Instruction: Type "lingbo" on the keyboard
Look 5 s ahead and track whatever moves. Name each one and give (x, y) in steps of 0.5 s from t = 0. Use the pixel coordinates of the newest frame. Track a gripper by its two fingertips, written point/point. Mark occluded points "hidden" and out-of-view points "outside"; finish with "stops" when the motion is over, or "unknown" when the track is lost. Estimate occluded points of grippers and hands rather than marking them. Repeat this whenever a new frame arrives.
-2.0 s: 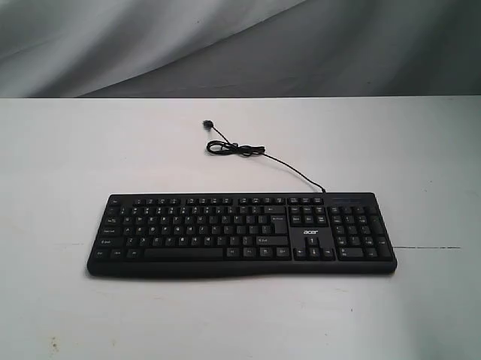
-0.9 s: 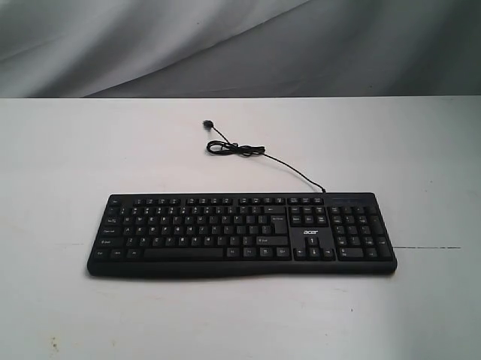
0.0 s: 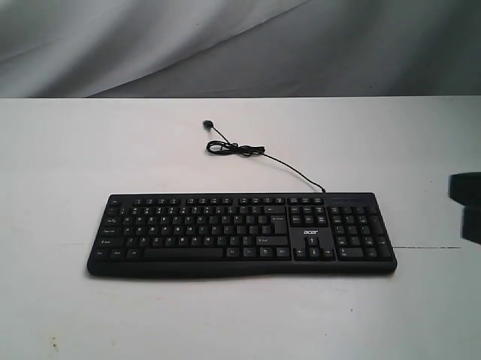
robot's right gripper: (461, 184)/(461, 184) (252, 171)/(252, 171) (223, 208)/(223, 208) (219, 214)/(219, 214) (215, 214)/(215, 214) (219, 215)/(219, 215) (221, 225)/(221, 225) (219, 218)/(219, 218) (212, 212)/(212, 212) (209, 209)/(209, 209) (202, 209)/(202, 209)

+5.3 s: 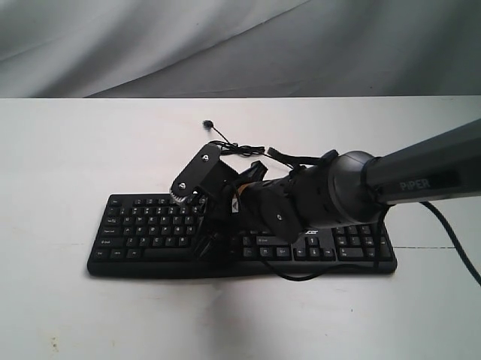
robot's right gripper: (202, 211)/(202, 211) (203, 213)/(203, 213) (206, 214)/(206, 214) (207, 217)/(207, 217) (203, 196)/(203, 196) (188, 231)/(188, 231) (189, 235)/(189, 235) (190, 238)/(190, 238) (187, 229)/(187, 229) (172, 212)/(172, 212) (172, 221)/(172, 221)

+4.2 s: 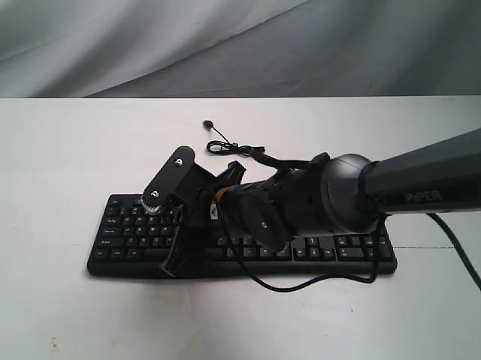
robot's right gripper: (178, 217)/(178, 217) (173, 216)/(173, 216) (172, 221)/(172, 221) (173, 225)/(173, 225) (168, 210)/(168, 210) (184, 221)/(184, 221) (173, 229)/(173, 229) (175, 238)/(175, 238) (205, 202)/(205, 202) (228, 205)/(228, 205) (223, 214)/(223, 214)

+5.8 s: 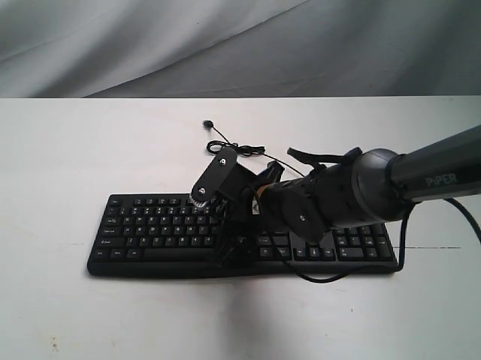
robot's right gripper: (222, 214)/(222, 214) (234, 177)/(234, 177) (330, 142)/(330, 142) (366, 194)/(366, 194) outside outside outside outside stops

